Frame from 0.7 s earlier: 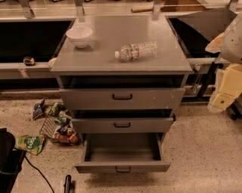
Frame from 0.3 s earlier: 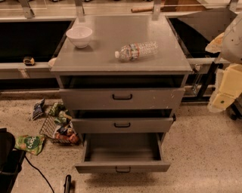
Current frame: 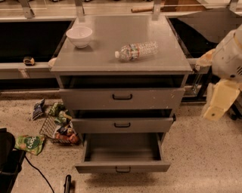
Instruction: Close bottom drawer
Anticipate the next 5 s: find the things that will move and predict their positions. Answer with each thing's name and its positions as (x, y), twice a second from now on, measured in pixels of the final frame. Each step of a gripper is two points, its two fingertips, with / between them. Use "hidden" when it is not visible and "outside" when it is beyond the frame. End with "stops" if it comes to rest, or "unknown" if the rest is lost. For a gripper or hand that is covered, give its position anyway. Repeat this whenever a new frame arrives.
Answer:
robot gripper with yellow fingers: (197, 63)/(207, 118) (175, 91)/(186, 144) (162, 107)/(172, 159) (156, 115)/(163, 165) (150, 126)/(159, 171) (146, 132)/(157, 175) (145, 137)/(160, 178) (145, 148)/(160, 184) (143, 155)/(159, 189) (142, 161)/(157, 191) (141, 166)/(154, 191)

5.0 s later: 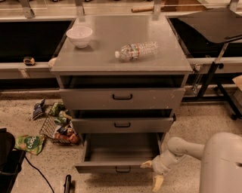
grey drawer with black handle: (123, 153) (123, 153) (123, 153) (123, 153) (123, 153) (123, 152) (123, 152) (122, 150) (122, 147) (122, 145) (122, 145)
robot gripper with yellow fingers: (141, 166)/(154, 191) (143, 172)/(151, 186) (146, 178)/(147, 181) (145, 177)/(147, 180) (143, 175)/(144, 178) (141, 172)/(142, 175) (140, 171)/(141, 174) (140, 168)/(142, 175) (141, 159)/(147, 180) (141, 155)/(148, 181) (142, 159)/(146, 173)

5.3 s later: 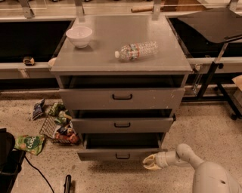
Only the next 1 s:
robot gripper with yellow fingers: (143, 162)/(144, 166) (145, 159)/(146, 163) (147, 156)/(148, 159)

